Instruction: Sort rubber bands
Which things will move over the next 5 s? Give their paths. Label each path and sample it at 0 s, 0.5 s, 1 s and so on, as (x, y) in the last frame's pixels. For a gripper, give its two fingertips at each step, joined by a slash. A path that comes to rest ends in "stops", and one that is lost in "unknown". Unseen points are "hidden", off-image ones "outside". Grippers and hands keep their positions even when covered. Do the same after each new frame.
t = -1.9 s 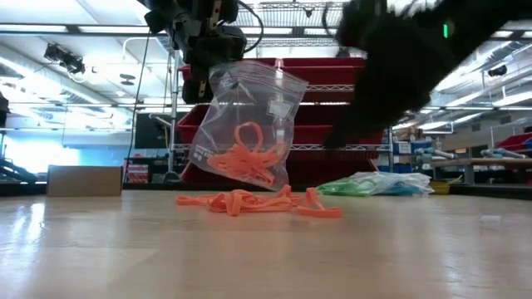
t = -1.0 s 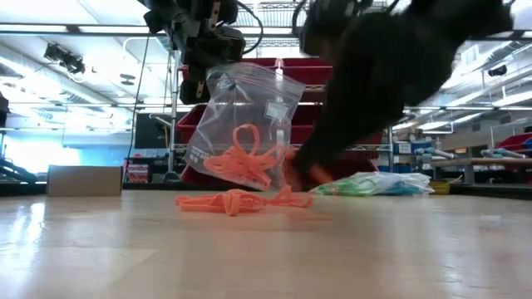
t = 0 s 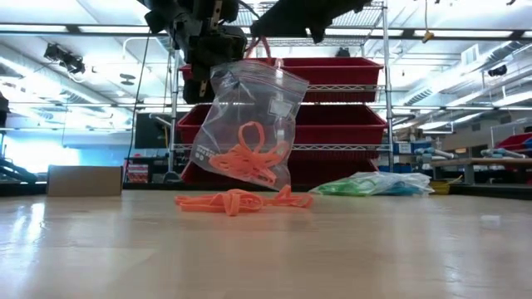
orange rubber band: (258, 55) (261, 71) (282, 78) (287, 86) (276, 119) (264, 150) (261, 151) (263, 150) stops
orange rubber band: (278, 197) (278, 197) (278, 197) (278, 197) (278, 197) (278, 197) (279, 192) (284, 163) (275, 129) (266, 95) (259, 103)
robot's right gripper: (253, 32)/(253, 32) (256, 57)/(257, 57) (279, 54)/(283, 57) (267, 48)/(271, 51) (271, 42)/(274, 45) (320, 130)/(320, 130) (291, 217)/(292, 216) (302, 127)/(302, 127) (279, 32)/(279, 32) (271, 32)/(271, 32) (274, 63)/(274, 63)

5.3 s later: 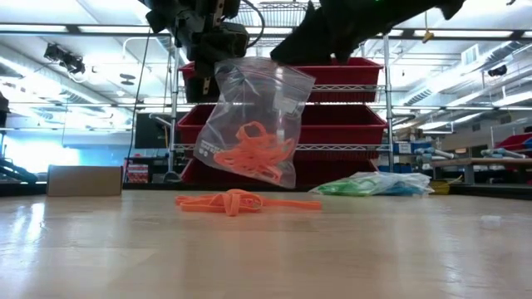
orange rubber band: (289, 203) (289, 203) (285, 203) (284, 191) (301, 127) (278, 36) (273, 65) (258, 138) (255, 130) stops
robot's right gripper: (272, 56)/(277, 61) (316, 90)/(318, 92) (296, 216)/(301, 211) (282, 228)/(282, 227) (288, 124)/(288, 124) (273, 25)/(273, 25) (268, 60)/(268, 60) (270, 65)/(273, 66) (288, 24)/(291, 30) (243, 191)/(249, 188) (239, 204)/(239, 204)

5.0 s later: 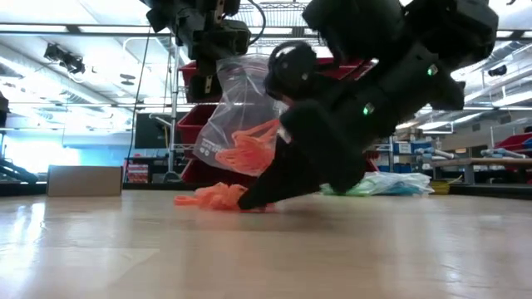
orange rubber band: (234, 197) (269, 70) (290, 38) (273, 21) (264, 50) (276, 71) (290, 74) (286, 90) (272, 117) (267, 128) (267, 128)
orange rubber band: (219, 197) (277, 121) (324, 184) (318, 212) (318, 212) (318, 212) (318, 212) (317, 212) (316, 212) (304, 157) (285, 65)
robot's right gripper: (239, 204)/(239, 204) (280, 45)/(280, 45) (299, 64)/(299, 64) (261, 8)/(261, 8) (254, 25)/(254, 25) (263, 54)/(263, 54) (287, 24)/(290, 36) (318, 37)/(318, 48) (350, 199)/(341, 195) (341, 236)/(340, 235) (304, 102)/(304, 102)

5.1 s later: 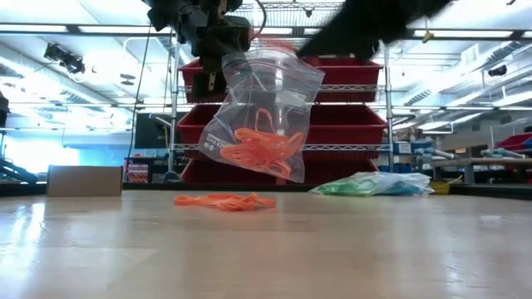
clear zip bag: (261, 115) (263, 113) (263, 114) (263, 115) (263, 114) (262, 114) (254, 117) (247, 117) (245, 118) (257, 117) (252, 117)
orange rubber band: (273, 148) (276, 146) (274, 147) (273, 148) (275, 147) (273, 147) (261, 149) (253, 150) (251, 150) (266, 149) (259, 150)
orange rubber band: (262, 147) (265, 145) (263, 146) (262, 147) (264, 146) (262, 146) (251, 147) (244, 148) (243, 149) (256, 149) (250, 149)
orange rubber band: (260, 136) (263, 135) (261, 136) (260, 137) (262, 137) (260, 137) (250, 139) (245, 139) (243, 140) (255, 140) (249, 140)
orange rubber band: (267, 128) (270, 126) (268, 127) (267, 127) (268, 127) (266, 127) (259, 128) (256, 129) (257, 128) (266, 127) (261, 128)
orange rubber band: (281, 47) (275, 36) (274, 77) (268, 114) (261, 136) (259, 137) (250, 138) (244, 139) (242, 140) (254, 140) (248, 140)
robot's right gripper: (297, 61)/(297, 61) (276, 34)/(276, 34) (287, 73)/(287, 73) (289, 69)/(293, 69) (309, 23)/(308, 30) (275, 170)/(279, 168) (242, 179)/(249, 180) (252, 189)/(256, 189) (238, 191)/(240, 190) (243, 174)/(243, 174) (232, 172)/(237, 172)

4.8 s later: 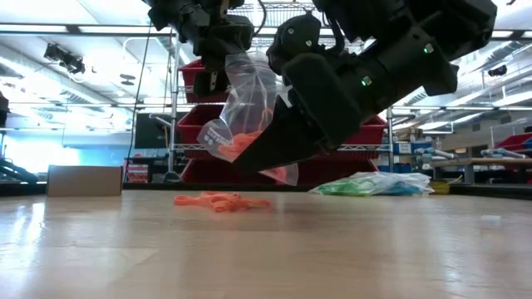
clear zip bag: (257, 117) (244, 118) (251, 117) (258, 117) (259, 117) (260, 117) stops
orange rubber band: (266, 149) (248, 150) (258, 150) (269, 150) (270, 150) (270, 150) stops
orange rubber band: (256, 149) (240, 149) (249, 149) (258, 149) (259, 149) (260, 148) stops
orange rubber band: (255, 140) (240, 141) (248, 141) (257, 141) (257, 141) (258, 141) stops
orange rubber band: (266, 127) (254, 129) (262, 130) (270, 130) (272, 131) (274, 131) stops
orange rubber band: (254, 140) (239, 141) (247, 141) (256, 141) (257, 141) (257, 141) stops
orange rubber band: (241, 203) (244, 206) (249, 197) (256, 194) (265, 200) (273, 205) stops
orange rubber band: (221, 199) (227, 194) (235, 172) (253, 156) (282, 157) (309, 156) (324, 149) (340, 142) (335, 148) (328, 194) (325, 204)
orange rubber band: (228, 204) (225, 204) (229, 182) (247, 166) (281, 165) (312, 163) (327, 162) (342, 160) (337, 168) (331, 202) (331, 208)
robot's right gripper: (233, 169)/(237, 169) (231, 202)/(235, 201) (215, 202)/(215, 202) (249, 82)/(249, 82) (290, 111)/(290, 111) (321, 154)/(320, 154) (363, 212)/(362, 212) (368, 209)/(368, 209) (348, 149)/(348, 150) (349, 180)/(348, 182) (334, 181)/(334, 182)

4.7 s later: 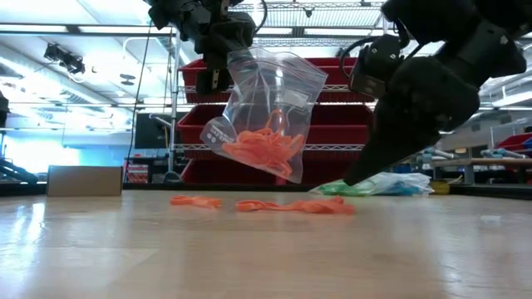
orange rubber band: (324, 204) (325, 204) (326, 204) (301, 138) (275, 71) (275, 70) (276, 109) (273, 122) stops
orange rubber band: (331, 208) (332, 208) (332, 208) (333, 207) (334, 206) (334, 206) (334, 206) (334, 206) (326, 204) (310, 169) (299, 45)
robot's left gripper: (255, 69)/(255, 67) (255, 69)/(255, 67) (256, 69)/(257, 66) (258, 67)/(259, 65) (258, 67)/(259, 65) (258, 66)/(259, 64) (258, 66)/(258, 64) (258, 66)/(259, 64) stops
robot's right gripper: (345, 180)/(344, 181) (325, 211)/(325, 211) (326, 203)/(326, 203) (316, 50)/(316, 50) (272, 27)/(272, 27) (273, 49)/(273, 48) (295, 50)/(301, 49) (355, 112)/(354, 116) (361, 187)/(355, 187) (309, 221)/(308, 221) (305, 31)/(305, 31)

